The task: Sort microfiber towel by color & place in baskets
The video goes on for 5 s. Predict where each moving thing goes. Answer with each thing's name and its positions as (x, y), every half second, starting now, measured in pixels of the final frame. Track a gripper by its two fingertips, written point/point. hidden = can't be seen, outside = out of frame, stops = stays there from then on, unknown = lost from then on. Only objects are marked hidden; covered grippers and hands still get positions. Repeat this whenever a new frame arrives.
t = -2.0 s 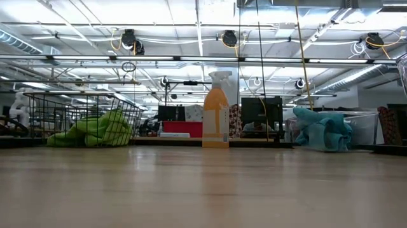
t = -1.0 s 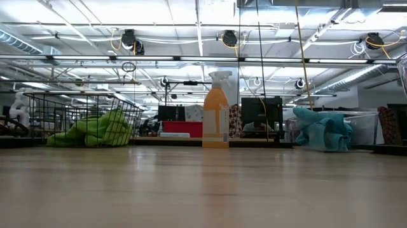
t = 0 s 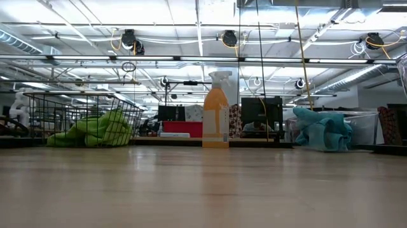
robot's left gripper: outside outside outside outside outside outside outside outside outside outside (180, 34)/(180, 32)
robot's right gripper: outside outside outside outside outside outside outside outside (357, 24)/(357, 24) (316, 28)/(316, 28) (310, 56)/(310, 56)

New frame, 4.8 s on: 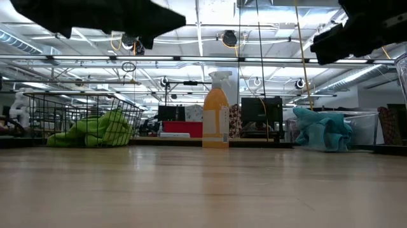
robot's left gripper: (186, 20)/(186, 17) (170, 60)/(170, 58) (160, 73)/(159, 72) (151, 80)/(151, 79) (142, 74)/(142, 74) (138, 75)/(138, 75) (130, 64)/(130, 64) (121, 59)/(121, 59) (111, 53)/(111, 53) (106, 59)/(106, 59) (106, 60)/(106, 60)
robot's right gripper: (311, 45)/(311, 45) (312, 67)/(312, 67) (320, 73)/(320, 73) (321, 81)/(321, 81) (318, 83)/(318, 83) (317, 79)/(317, 79) (320, 67)/(320, 67) (327, 60)/(327, 60) (329, 63)/(329, 63) (328, 66)/(328, 66) (332, 55)/(332, 55)

